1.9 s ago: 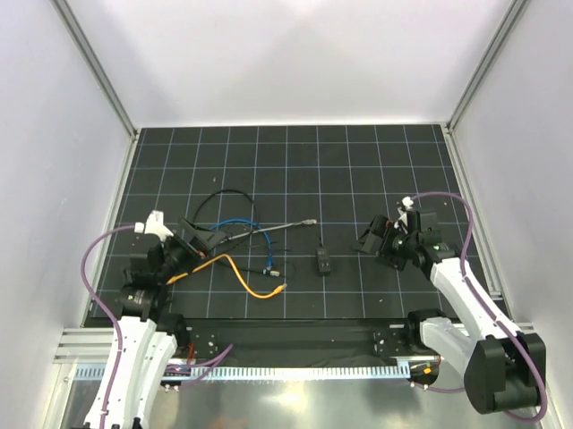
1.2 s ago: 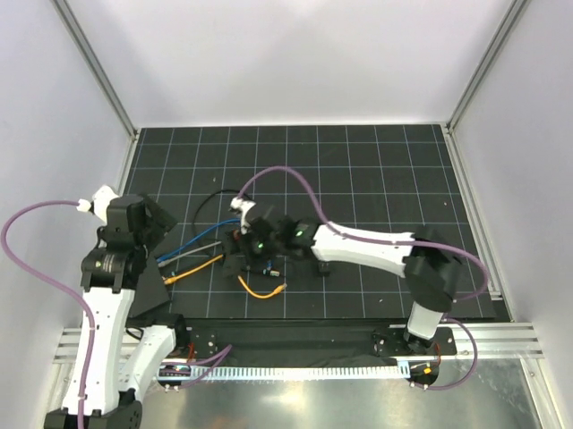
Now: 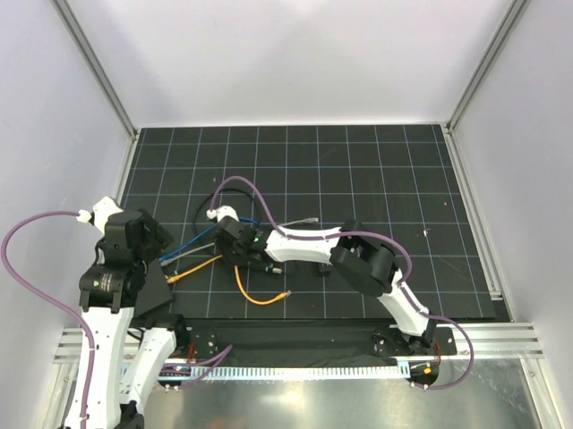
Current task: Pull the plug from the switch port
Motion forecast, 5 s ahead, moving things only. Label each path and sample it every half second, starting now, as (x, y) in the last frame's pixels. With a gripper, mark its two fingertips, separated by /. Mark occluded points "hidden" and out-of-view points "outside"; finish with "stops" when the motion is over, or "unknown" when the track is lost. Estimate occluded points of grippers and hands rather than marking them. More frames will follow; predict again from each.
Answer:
black network switch: (149, 287) (204, 256) stops
orange ethernet cable: (231, 278) (273, 248) (274, 242) (275, 239) stops
blue ethernet cable: (226, 237) (270, 202) stops
grey ethernet cable: (239, 237) (280, 202) stops
black ethernet cable: (226, 234) (264, 202) stops
black power adapter: (323, 261) (329, 259) (325, 256) (326, 252) (327, 252) (324, 252) (323, 250) (324, 249) (323, 249) (322, 249) (318, 246)
left gripper: (173, 239)/(143, 209) (181, 236)/(156, 208) (196, 236)/(170, 210) (202, 235)/(177, 206) (205, 235)/(181, 204) (209, 235)/(184, 203) (213, 235)/(185, 204) (216, 236)/(186, 205) stops
right gripper: (226, 259)/(217, 242) (273, 227)/(266, 210) (271, 227)/(259, 197) (294, 235)/(277, 210) (291, 255)/(279, 224) (286, 243)/(283, 204) (291, 221)/(289, 186) (296, 222)/(287, 197) (298, 256)/(286, 225) (328, 256)/(334, 224) (326, 249)/(335, 220)

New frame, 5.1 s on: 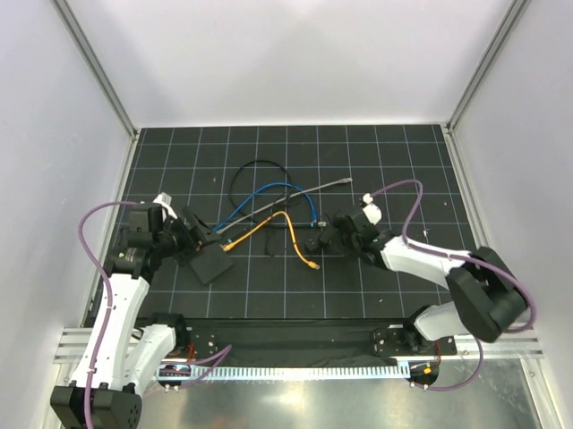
black network switch: (204, 256) (204, 256) (204, 256) (204, 256) (204, 256) (203, 256) (194, 261) stops
orange ethernet cable: (275, 237) (276, 236) (276, 236) (276, 236) (276, 236) (275, 237) (271, 246) stops
grey ethernet cable: (280, 202) (280, 201) (280, 201) (280, 201) (280, 201) (280, 202) (275, 209) stops
black power adapter: (317, 245) (317, 227) (317, 227) (317, 227) (317, 227) (317, 228) (316, 232) stops
left gripper: (220, 238)/(187, 208) (218, 243)/(184, 214) (213, 236)/(179, 259) (209, 222)/(180, 243) (204, 218)/(176, 237) (200, 220)/(175, 239) (196, 225)/(171, 243) (196, 233)/(171, 251) (201, 245)/(179, 260) (204, 254)/(183, 269) (203, 261)/(184, 275)
right gripper: (322, 247)/(329, 218) (312, 184)/(314, 151) (344, 223)/(340, 191) (298, 241)/(298, 206) (245, 262)/(247, 226) (230, 263)/(224, 231) (213, 274)/(207, 237) (216, 271)/(212, 241) (218, 264)/(224, 243) (214, 264)/(220, 247) (213, 263)/(220, 248)

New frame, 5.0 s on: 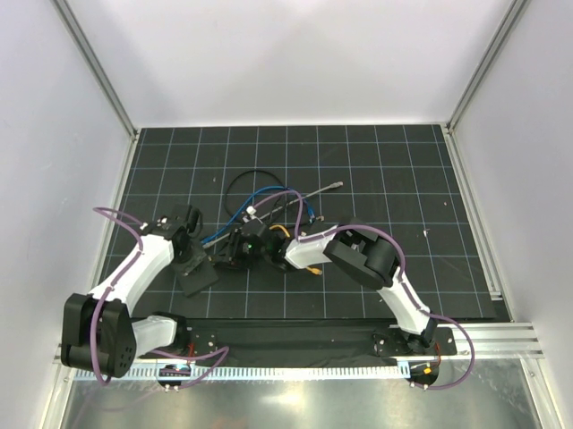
orange ethernet cable: (269, 249) (269, 249) (268, 249) (265, 246) (267, 242) (277, 234) (267, 231) (305, 219) (398, 198) (419, 191) (418, 191)
left gripper: (203, 261)/(184, 275) (203, 263)/(185, 277) (203, 264)/(186, 278) (202, 266)/(185, 279) (198, 263)/(183, 278) (194, 260)/(180, 275) (193, 248)/(178, 265) (194, 238)/(178, 256) stops
right gripper: (213, 263)/(220, 248) (213, 263)/(220, 249) (212, 262)/(216, 253) (210, 260)/(212, 254) (216, 256)/(217, 251) (232, 262)/(232, 256) (235, 270)/(235, 263) (277, 244)/(277, 238) (360, 198)/(360, 192) (378, 185)/(378, 180) (377, 196)/(368, 180)

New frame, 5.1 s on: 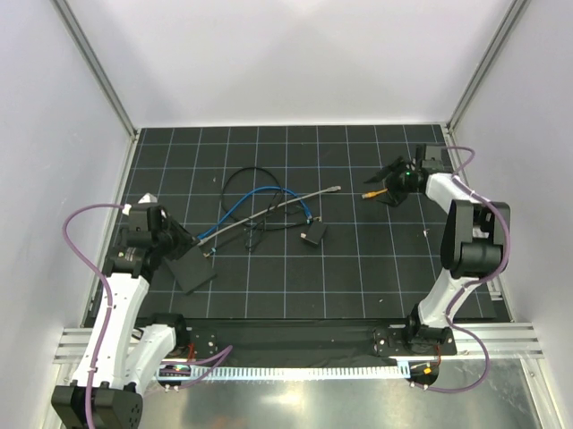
left gripper: (196, 240)/(179, 258) (192, 236)/(175, 253) (189, 243)/(172, 258) (190, 249)/(174, 263) (192, 251)/(176, 265) (193, 253)/(177, 266) (193, 254)/(177, 268) (193, 255)/(177, 268) stops
right gripper: (377, 200)/(365, 181) (307, 209)/(305, 191) (236, 240)/(242, 220) (207, 254)/(215, 235) (206, 255)/(214, 238) (204, 254)/(212, 239) (204, 255)/(211, 242) (206, 256)/(211, 245) (205, 256)/(209, 249) (205, 255)/(207, 250) (209, 251)/(210, 247)

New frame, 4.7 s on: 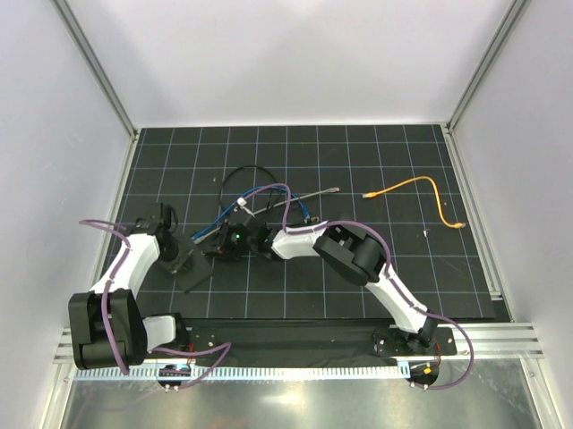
black ethernet cable: (254, 206) (255, 204) (256, 202) (256, 202) (256, 201) (250, 202) (245, 209) (244, 226) (252, 234) stops
black power adapter: (314, 233) (314, 233) (314, 233) (314, 233) (314, 233) (313, 235) hidden (302, 240) stops
left gripper: (191, 254)/(175, 272) (191, 254)/(175, 272) (191, 252)/(174, 270) (191, 239)/(174, 256) (191, 236)/(174, 253) (192, 235)/(175, 252) (190, 236)/(173, 253) (189, 236)/(172, 254) (189, 236)/(172, 254) (187, 236)/(170, 256) (186, 237)/(169, 258)
right gripper: (205, 254)/(207, 249) (212, 249)/(214, 244) (219, 245)/(221, 237) (224, 241)/(229, 223) (231, 231)/(226, 209) (238, 231)/(227, 205) (242, 242)/(239, 227) (246, 198)/(241, 186) (251, 139)/(246, 130) (230, 193)/(220, 172) (222, 202)/(208, 178)

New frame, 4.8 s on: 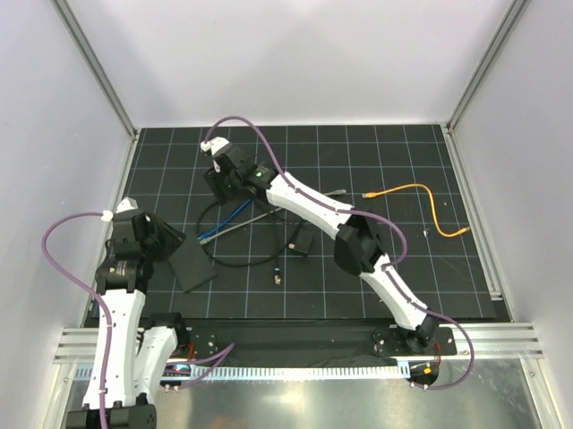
black ethernet cable: (252, 234) (252, 234) (252, 234) (242, 231) (238, 214) (246, 212) stops
right gripper: (219, 203)/(205, 177) (226, 200)/(213, 180) (232, 199)/(223, 186) (242, 196)/(236, 189) (243, 164)/(238, 156) (244, 119)/(238, 107) (244, 165)/(262, 154) (253, 180)/(273, 181) (259, 187)/(273, 195) (262, 197)/(276, 202) (263, 203)/(278, 206)

